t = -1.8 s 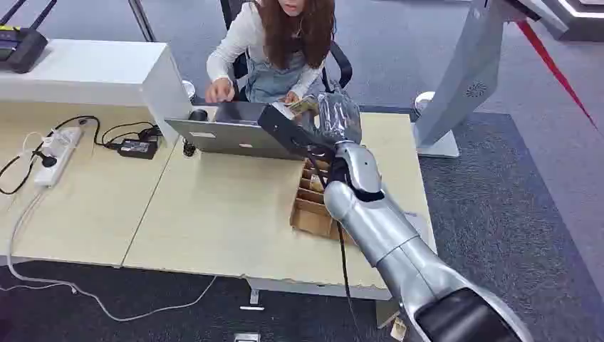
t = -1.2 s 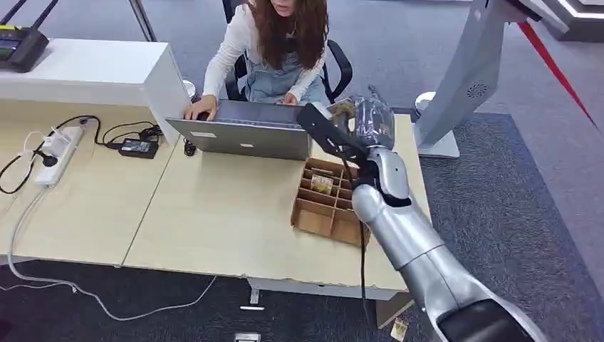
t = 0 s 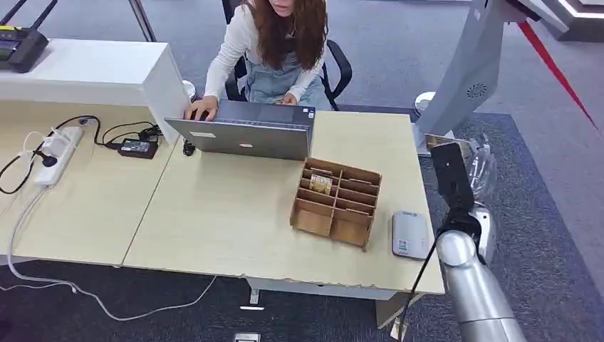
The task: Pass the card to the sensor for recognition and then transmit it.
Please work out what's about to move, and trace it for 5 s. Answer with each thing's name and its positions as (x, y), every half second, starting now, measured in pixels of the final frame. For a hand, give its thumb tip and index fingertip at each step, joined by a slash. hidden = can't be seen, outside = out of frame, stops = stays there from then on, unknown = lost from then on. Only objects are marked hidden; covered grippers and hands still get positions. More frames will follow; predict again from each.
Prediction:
yellow printed card: (446, 145) (435, 160) (423, 175) (409, 180) (399, 184) (398, 191) (414, 186) (440, 165) (442, 176) (426, 182) (416, 192)
robot hand: (451, 151)/(457, 141) (439, 166)/(445, 155) (428, 181)/(433, 170) (412, 186)/(418, 175) (401, 189)/(407, 178) (400, 196)/(407, 186) (415, 192)/(422, 181) (446, 170)/(454, 161) (449, 179)/(457, 170) (428, 186)/(437, 177) (416, 195)/(424, 184)

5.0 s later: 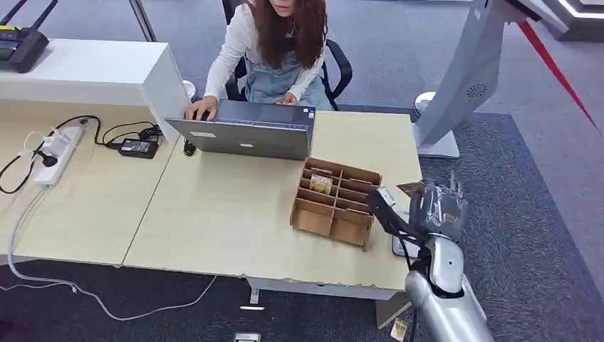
yellow printed card: (416, 192) (411, 199) (405, 206) (403, 210) (402, 204) (403, 162) (372, 92) (277, 65) (242, 93) hidden hidden
robot hand: (416, 195)/(424, 184) (410, 202)/(418, 191) (403, 210)/(412, 198) (401, 213)/(410, 202) (401, 208)/(409, 196) (404, 166)/(412, 153) (376, 94)/(381, 80) (284, 66)/(283, 46) (250, 94)/(248, 75) (249, 111)/(249, 77) (248, 128)/(249, 78)
human hand on the left: (210, 119)/(198, 119) (210, 119)/(199, 119) (210, 119)/(199, 119) (210, 119)/(199, 119) (210, 119)/(199, 119) (210, 119)/(197, 119) (242, 77)/(234, 83) (277, 73)/(282, 80) (240, 84)/(254, 82) (252, 81)/(264, 80) (265, 78)/(275, 77)
human hand on the right: (282, 99)/(277, 103) (282, 99)/(277, 103) (282, 99)/(277, 103) (282, 99)/(277, 103) (282, 99)/(277, 103) (280, 99)/(276, 103) (280, 96)/(276, 101) outside (303, 97)/(304, 104) (300, 94)/(300, 102) (297, 92)/(296, 100)

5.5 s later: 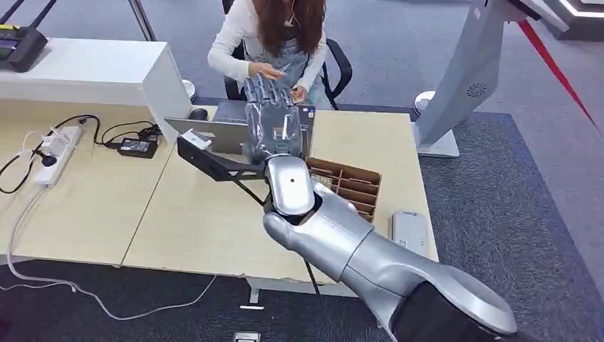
robot hand: (247, 145)/(250, 80) (275, 183)/(299, 122) (292, 215)/(330, 155) (290, 226)/(329, 161) (285, 220)/(322, 154) (283, 224)/(310, 160) (289, 230)/(307, 169) (303, 230)/(318, 172) (318, 224)/(329, 180) (323, 223)/(331, 186) (321, 227)/(331, 185)
human hand on the left: (277, 76)/(285, 75) (278, 86)/(279, 92) (279, 93)/(275, 102) stops
human hand on the right: (293, 89)/(293, 97) (282, 90)/(282, 98) (276, 91)/(276, 100) (277, 91)/(278, 100) (279, 90)/(280, 100) (280, 91)/(281, 100) (280, 91)/(281, 100) (280, 91)/(281, 100) (280, 91)/(281, 100) (280, 91)/(281, 100) (281, 69)/(279, 76)

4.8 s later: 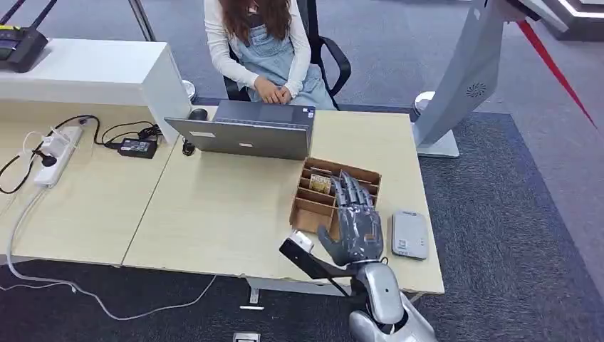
robot hand: (321, 229)/(333, 179) (320, 225)/(328, 195) (323, 223)/(327, 203) (332, 222)/(335, 201) (338, 221)/(341, 199) (342, 218)/(345, 196) (346, 215)/(349, 194) (347, 216)/(350, 195) (348, 217)/(351, 196) (349, 218)/(352, 197) (351, 216)/(351, 202)
human hand on the right: (280, 91)/(281, 100) (281, 37)/(276, 40) (280, 6)/(271, 5) (277, 9)/(266, 9) (277, 24)/(267, 26) (282, 57)/(275, 63) (287, 90)/(284, 99) stops

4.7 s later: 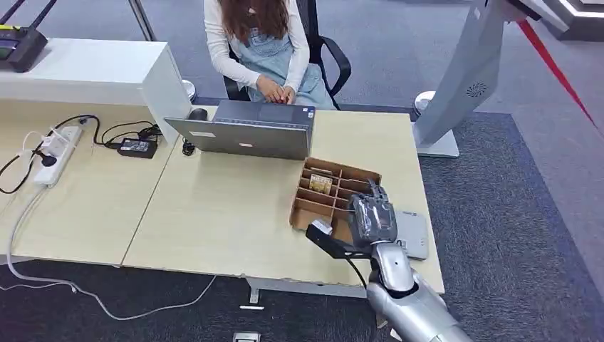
yellow printed card: hidden hidden hidden hidden hidden (260, 81) (231, 105) hidden hidden hidden hidden
robot hand: (352, 216)/(352, 202) (350, 215)/(350, 202) (347, 214)/(347, 202) (332, 161)/(334, 150) (298, 124)/(301, 112) (265, 87)/(268, 74) (220, 102)/(224, 82) (210, 131)/(212, 110) (236, 131)/(237, 111) (267, 120)/(270, 99) (266, 126)/(280, 72)
human hand on the left: (285, 93)/(282, 102) (286, 93)/(283, 102) (284, 93)/(281, 102) (283, 90)/(279, 98) (272, 86)/(269, 95) (261, 83)/(259, 92) (257, 86)/(257, 95) (266, 92)/(265, 101) (272, 94)/(270, 102) stops
human hand on the right: (285, 91)/(284, 100) (286, 91)/(285, 100) (284, 91)/(283, 100) (285, 89)/(284, 99) (292, 71)/(294, 81) (299, 54)/(304, 64) (280, 66)/(284, 86) (240, 95)/(242, 112) (245, 105)/(248, 117) (280, 104)/(286, 116) (307, 107)/(319, 120)

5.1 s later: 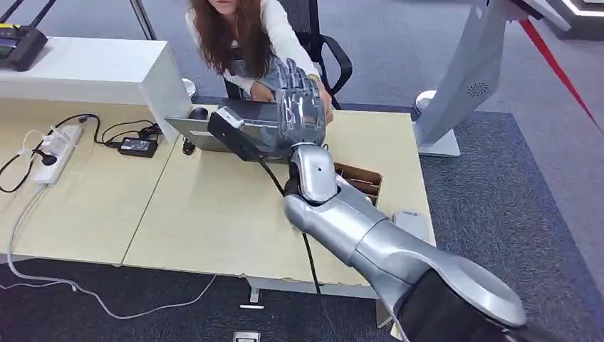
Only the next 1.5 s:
yellow printed card: hidden (275, 58) (273, 81) (270, 92)
robot hand: (264, 129)/(280, 64) (260, 99)/(300, 44) (340, 125)/(377, 106) (391, 151)/(408, 141)
human hand on the right: (313, 108)/(327, 122) (283, 70)/(294, 78) (277, 84)/(278, 92) (274, 92)/(273, 100)

